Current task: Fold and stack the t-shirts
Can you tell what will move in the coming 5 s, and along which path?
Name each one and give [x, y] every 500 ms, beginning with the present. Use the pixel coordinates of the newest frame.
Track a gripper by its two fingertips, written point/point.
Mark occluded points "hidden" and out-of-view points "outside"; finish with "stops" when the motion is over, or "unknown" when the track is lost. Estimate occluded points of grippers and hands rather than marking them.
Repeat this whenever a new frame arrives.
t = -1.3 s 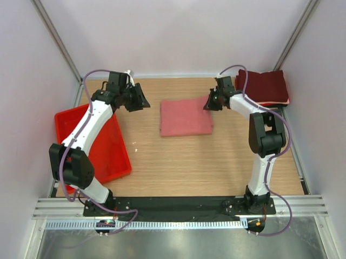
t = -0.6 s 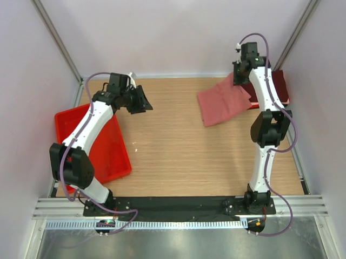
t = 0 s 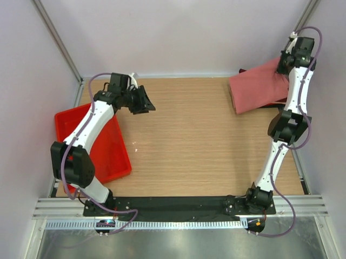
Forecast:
robot's right gripper: [276, 71]/[276, 71] [279, 68]/[279, 68] [284, 72]/[284, 72] [280, 73]/[286, 77] [279, 66]/[289, 73] [244, 77]/[249, 80] [226, 86]/[231, 87] [224, 90]/[224, 90] [231, 80]/[231, 80] [227, 74]/[227, 74] [214, 61]/[223, 60]

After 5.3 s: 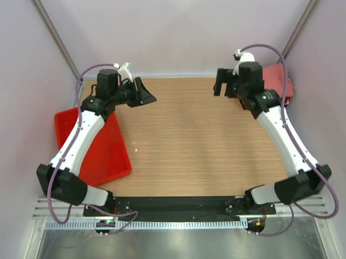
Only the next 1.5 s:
robot's left gripper: [151, 100]/[156, 99] [153, 116]/[166, 119] [152, 119]/[164, 122] [152, 119]/[164, 122]
robot's right gripper: [215, 87]/[235, 87] [215, 121]/[231, 126] [218, 120]/[233, 126] [219, 119]/[234, 126]

